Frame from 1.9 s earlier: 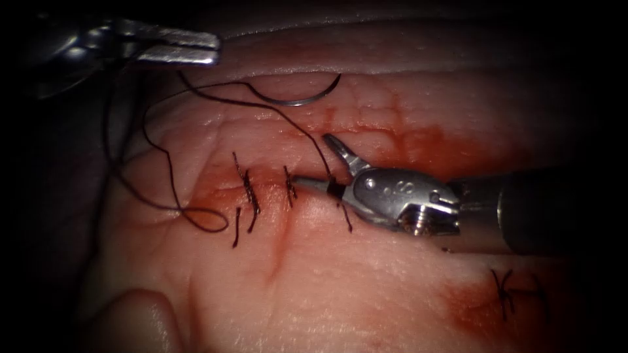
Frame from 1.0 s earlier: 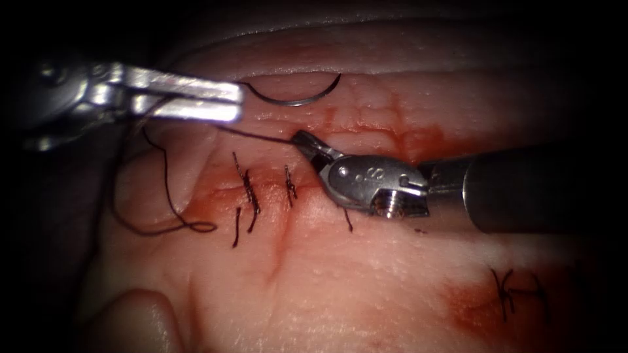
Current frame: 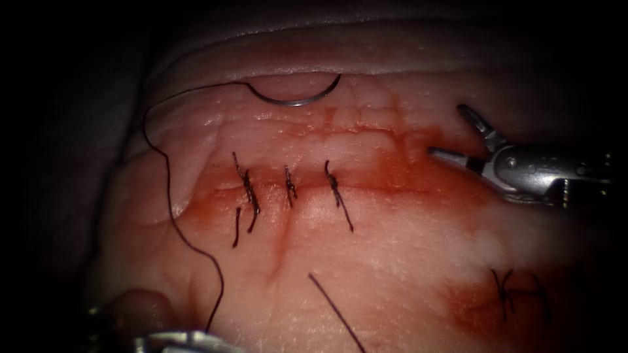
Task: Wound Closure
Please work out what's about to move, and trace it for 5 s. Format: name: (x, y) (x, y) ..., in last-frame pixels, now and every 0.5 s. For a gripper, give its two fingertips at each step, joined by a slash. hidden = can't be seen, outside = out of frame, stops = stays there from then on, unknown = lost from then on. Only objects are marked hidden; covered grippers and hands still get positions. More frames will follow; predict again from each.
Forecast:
long black suture thread: (191, 240) (183, 253) stops
short black suture tail: (347, 220) (347, 220) (347, 220) (347, 220) (347, 220) (336, 209) (321, 197) hidden hidden hidden hidden
left gripper: outside (310, 218)/(285, 329) (314, 176)/(312, 236) (351, 201)/(350, 244) (359, 212)/(358, 240) (343, 205)/(342, 223) (323, 193)/(323, 203) (324, 196)/(324, 204) (330, 202)/(330, 210) (336, 207)/(335, 215) (319, 217)/(318, 225)
right gripper: (461, 106)/(430, 151) (450, 111)/(418, 157) (444, 114)/(414, 160) (442, 116)/(413, 162) (440, 120)/(412, 166) (404, 140)/(380, 190) (358, 165)/(339, 219) (330, 165)/(318, 218) (307, 159)/(301, 210) (286, 157)/(278, 184) (303, 148)/(295, 200)

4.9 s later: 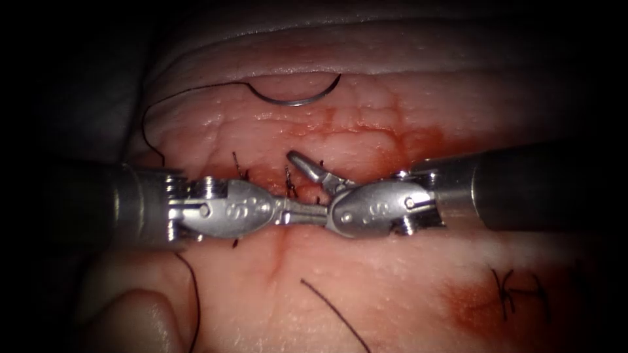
curved suture needle: (296, 97) (296, 97) (296, 97) (296, 97) (296, 97) (296, 97) (296, 97) (296, 97) (302, 94) (311, 89) (323, 92)
long black suture thread: (182, 255) (182, 255) (182, 255) (182, 255) (182, 255) (182, 255) (182, 255) (182, 255) (181, 244) (179, 226) (180, 202)
short black suture tail: hidden (267, 232) (247, 235) (233, 237) (238, 230) stops
left gripper: (331, 212)/(330, 221) (273, 235)/(272, 243) (256, 233)/(255, 256) (241, 223)/(241, 260) (238, 167)/(244, 225) (271, 70)/(291, 147) (290, 71)/(310, 134) (309, 71)/(328, 120) (324, 77)/(337, 111) (335, 86)/(339, 104) (348, 103)/(345, 109)
right gripper: (289, 154)/(285, 205) (357, 126)/(338, 180) (364, 123)/(344, 178) (368, 122)/(349, 177) (371, 123)/(352, 177) (388, 121)/(370, 177) (417, 117)/(401, 173) (446, 112)/(431, 170) (458, 111)/(443, 168) stops

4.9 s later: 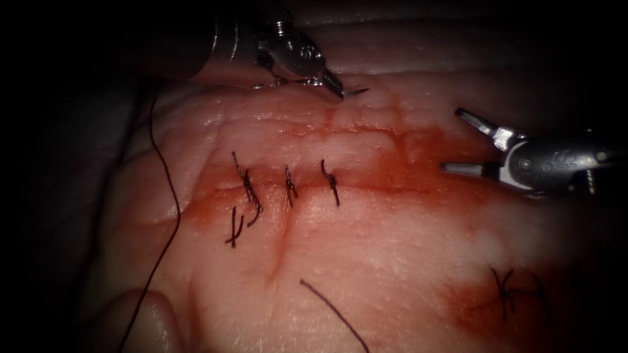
curved suture needle: (319, 84) (338, 122) (355, 158) (363, 186) (370, 201) (375, 206) (377, 213) (389, 188) (397, 165) (402, 141) (399, 129)
long black suture thread: (178, 211) (191, 167) (205, 132) (226, 132) (235, 132) (237, 134) (238, 135) (249, 137) (261, 145) (275, 157) (283, 165)
left gripper: (344, 93)/(341, 98) (363, 144)/(359, 154) (378, 193)/(372, 206) (376, 230)/(370, 242) (381, 244)/(374, 256) (387, 250)/(380, 262) (388, 256)/(381, 268) (377, 187)/(344, 284) (373, 175)/(342, 272) (374, 200)/(363, 242) (368, 211)/(369, 219)
right gripper: (456, 112)/(441, 168) (465, 113)/(453, 159) (460, 120)/(454, 156) (401, 147)/(413, 179) (368, 160)/(384, 189) (347, 158)/(368, 187) (343, 178)/(352, 191) (360, 157)/(367, 167) (374, 132)/(378, 142) (387, 104)/(386, 115) (391, 88)/(386, 102)

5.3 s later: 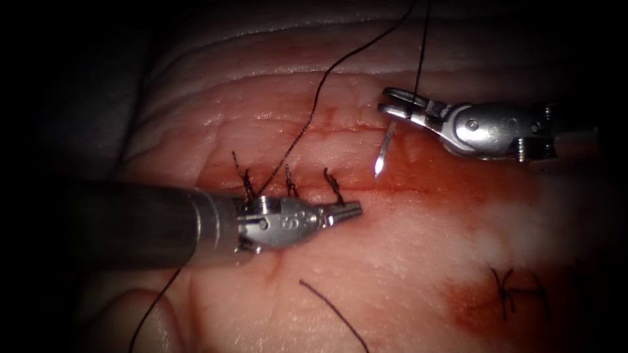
curved suture needle: (391, 131) (384, 131) (379, 138) (374, 149) (361, 170) (350, 191) (358, 192) (357, 193) (356, 193) (359, 192) (362, 200)
long black suture thread: (283, 165) (292, 176) (292, 179) (291, 180) (280, 200) (277, 211) (285, 209) (285, 209) (285, 209) (287, 206) (290, 206)
left gripper: (359, 204)/(361, 212) (365, 221)/(367, 233) (361, 223)/(364, 238) (358, 224)/(361, 241) (351, 222)/(354, 242) (348, 222)/(352, 242) stops
right gripper: (385, 90)/(379, 107) (377, 93)/(371, 110) (371, 101)/(366, 118) (364, 110)/(360, 126) (351, 138)/(346, 153) (339, 163)/(335, 176) (349, 166)/(343, 180) (345, 165)/(339, 179) (344, 168)/(338, 182) (348, 169)/(341, 183) (350, 180)/(344, 194)

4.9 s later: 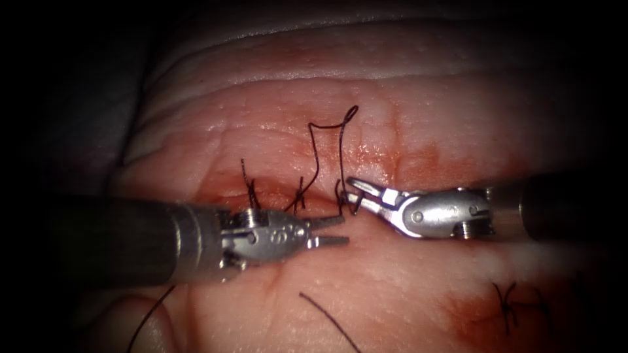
curved suture needle: (359, 201) (375, 197) (383, 176) (390, 163) (371, 157) (366, 153) (363, 156) (364, 169) (368, 180) (371, 181) (369, 187)
long black suture thread: (289, 208) (297, 199) (303, 190) (304, 184) (292, 182) (289, 179) stops
left gripper: (343, 220)/(348, 240) (357, 217)/(362, 238) (373, 223)/(377, 243) (373, 224)/(378, 243) (374, 226)/(379, 247) (372, 226)/(377, 247) stops
right gripper: (347, 180)/(341, 194) (361, 177)/(355, 192) (366, 149)/(361, 165) (369, 136)/(368, 153) (349, 126)/(348, 141) (343, 120)/(342, 135) (339, 115)/(338, 128) (340, 140)/(339, 150) (334, 139)/(338, 163) (348, 121)/(349, 154) (354, 142)/(354, 156)

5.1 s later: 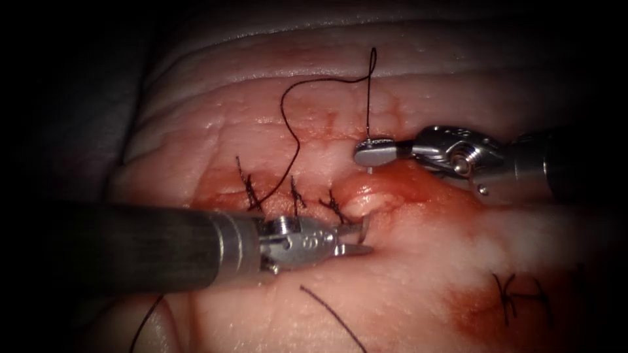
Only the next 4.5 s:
curved suture needle: (369, 188) (360, 208) (369, 195) (372, 195) (374, 202) (382, 224) (396, 228) (394, 117) (393, 99) (383, 175)
long black suture thread: (286, 180) (283, 185) (284, 179) (284, 179) (284, 182) (282, 189) (280, 195) (283, 197) (296, 189) (296, 191)
left gripper: (367, 227)/(373, 250) (363, 228)/(367, 252) (359, 223)/(358, 246) (375, 217)/(372, 243) (381, 220)/(381, 240) (390, 238)/(390, 250) (403, 242)/(401, 258) (409, 144)/(408, 167) (406, 130)/(405, 150) (391, 212)/(389, 227)
right gripper: (355, 148)/(354, 158) (345, 165)/(343, 177) (395, 132)/(398, 158) (407, 128)/(408, 149) (406, 136)/(407, 154) (406, 143)/(408, 162) (407, 145)/(409, 163) (413, 142)/(415, 160) (414, 143)/(417, 159) (403, 149)/(415, 158)

